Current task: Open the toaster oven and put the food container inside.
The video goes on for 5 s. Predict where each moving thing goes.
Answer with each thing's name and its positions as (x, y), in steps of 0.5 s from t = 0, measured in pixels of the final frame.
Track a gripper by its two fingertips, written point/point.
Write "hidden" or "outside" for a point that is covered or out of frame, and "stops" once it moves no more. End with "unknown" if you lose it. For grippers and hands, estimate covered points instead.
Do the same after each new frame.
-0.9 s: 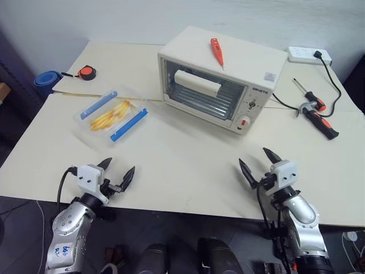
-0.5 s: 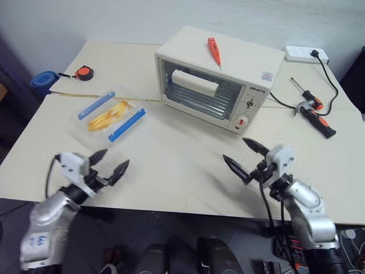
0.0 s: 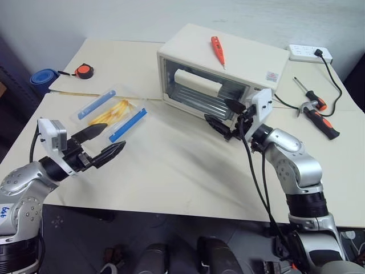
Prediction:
glass toaster oven door with white handle: (201, 91) (192, 98) (196, 110) (195, 125) (184, 131) (190, 132) (184, 131) (183, 131) (187, 132) (185, 131) (184, 130)
clear food container with blue clips: (108, 116) (108, 116) (113, 115) (115, 115) (112, 116) (119, 114) (112, 116) (112, 117) (109, 112) (161, 112) (195, 110)
left gripper: (107, 124)/(126, 142) (106, 117)/(124, 131) (143, 106)/(150, 113) (164, 115)/(165, 117) (160, 134)/(162, 136) (43, 175)/(68, 165) (75, 124)/(83, 122) (90, 124)/(94, 125) (82, 112)/(86, 119) (133, 103)/(135, 107) (167, 100)/(169, 102)
right gripper: (204, 115)/(224, 100) (186, 133)/(204, 112) (196, 158)/(211, 136) (216, 181)/(231, 158) (229, 154)/(246, 129) (216, 151)/(233, 122) (214, 154)/(229, 125) (215, 150)/(232, 121) (219, 155)/(236, 127) (222, 159)/(241, 132) (221, 153)/(240, 130)

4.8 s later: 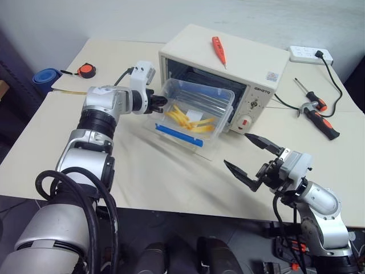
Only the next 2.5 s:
clear food container with blue clips: (193, 113) (197, 104) (200, 96) (202, 91) stops
left gripper: (166, 99)/(167, 102) (170, 100)/(171, 103) (173, 102)/(175, 104) (167, 103)/(170, 106) (145, 109)/(149, 117) (115, 129)/(125, 151)
right gripper: (224, 160)/(245, 134) (218, 142)/(232, 125) (213, 124)/(220, 117) (213, 119)/(215, 117) (219, 135)/(220, 133) (209, 150)/(210, 147)

